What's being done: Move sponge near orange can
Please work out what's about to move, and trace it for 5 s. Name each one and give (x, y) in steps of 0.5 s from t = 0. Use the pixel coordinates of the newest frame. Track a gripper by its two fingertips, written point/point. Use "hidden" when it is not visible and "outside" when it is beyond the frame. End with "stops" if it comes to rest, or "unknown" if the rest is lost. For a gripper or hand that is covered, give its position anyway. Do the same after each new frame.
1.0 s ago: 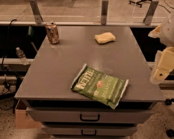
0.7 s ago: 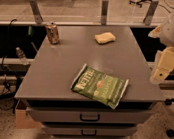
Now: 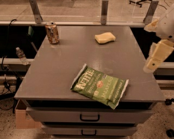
yellow sponge: (105, 38) (105, 38) (105, 38) (105, 38) (105, 38) (105, 38) (105, 38) (101, 37) (91, 33) (79, 31) (67, 31)
robot gripper: (147, 71)/(145, 29) (128, 55)/(132, 20) (110, 43)/(118, 13) (106, 43)/(112, 20) (101, 43)/(107, 28) (101, 43)/(105, 31) (100, 43)/(104, 34) (98, 41)/(100, 35) (91, 38)/(92, 31) (78, 36)/(80, 28) (67, 36)/(68, 29)

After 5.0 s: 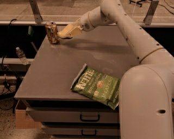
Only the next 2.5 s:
yellow sponge: (67, 31) (66, 34) (65, 36) (64, 38) (65, 39) (65, 41)
robot gripper: (67, 36)/(68, 29) (66, 39)/(66, 31) (66, 41)/(65, 34) (66, 43)/(65, 34) (68, 44)/(67, 32) (70, 45)/(70, 29)

